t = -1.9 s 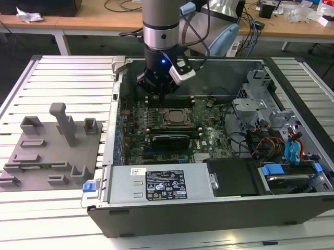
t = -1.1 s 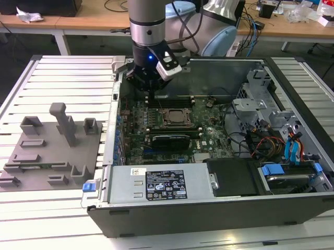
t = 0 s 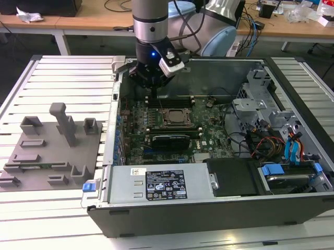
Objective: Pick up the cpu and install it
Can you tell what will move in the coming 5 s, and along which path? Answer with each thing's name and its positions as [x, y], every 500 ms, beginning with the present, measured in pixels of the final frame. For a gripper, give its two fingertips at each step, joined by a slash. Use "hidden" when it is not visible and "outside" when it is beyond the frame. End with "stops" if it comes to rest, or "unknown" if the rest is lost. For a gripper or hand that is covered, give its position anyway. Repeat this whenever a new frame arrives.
silver CPU socket locking lever: [161, 103] [169, 103] [174, 104] stops
gripper: [155, 100]/[155, 100] [163, 100]/[163, 100] [167, 100]/[166, 100] [170, 100]/[170, 100] [172, 100]/[171, 100] [172, 100]/[171, 100] [172, 102]/[171, 102] [171, 104]/[171, 104] [171, 104]/[171, 104] [172, 105]/[172, 105] [175, 107]/[175, 107]

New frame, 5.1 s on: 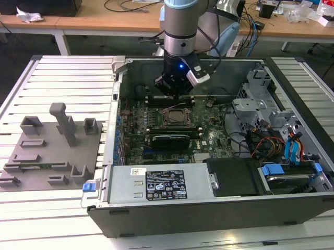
gripper: [175, 107]/[175, 107] [177, 108]/[177, 108] [179, 110]/[179, 110] [180, 110]/[180, 110] [181, 110]/[181, 110] [181, 110]/[181, 110] [182, 109]/[182, 109] [182, 110]/[182, 110] [183, 115]/[183, 115] [184, 114]/[184, 114] [185, 112]/[184, 112]

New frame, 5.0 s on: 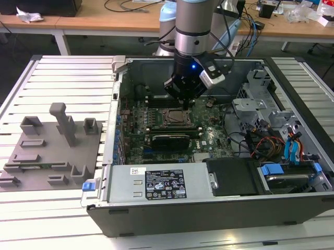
gripper: [185, 112]/[184, 112] [185, 112]/[184, 112] [185, 112]/[184, 112] [186, 118]/[185, 118] [187, 126]/[186, 126] [179, 124]/[179, 124] [172, 128]/[172, 128] [165, 130]/[165, 130] [162, 130]/[162, 130] stops

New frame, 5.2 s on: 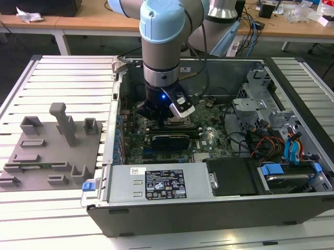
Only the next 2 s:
gripper: [160, 128]/[160, 128] [162, 128]/[161, 128] [173, 125]/[173, 125] [174, 120]/[174, 120] [174, 120]/[174, 120]

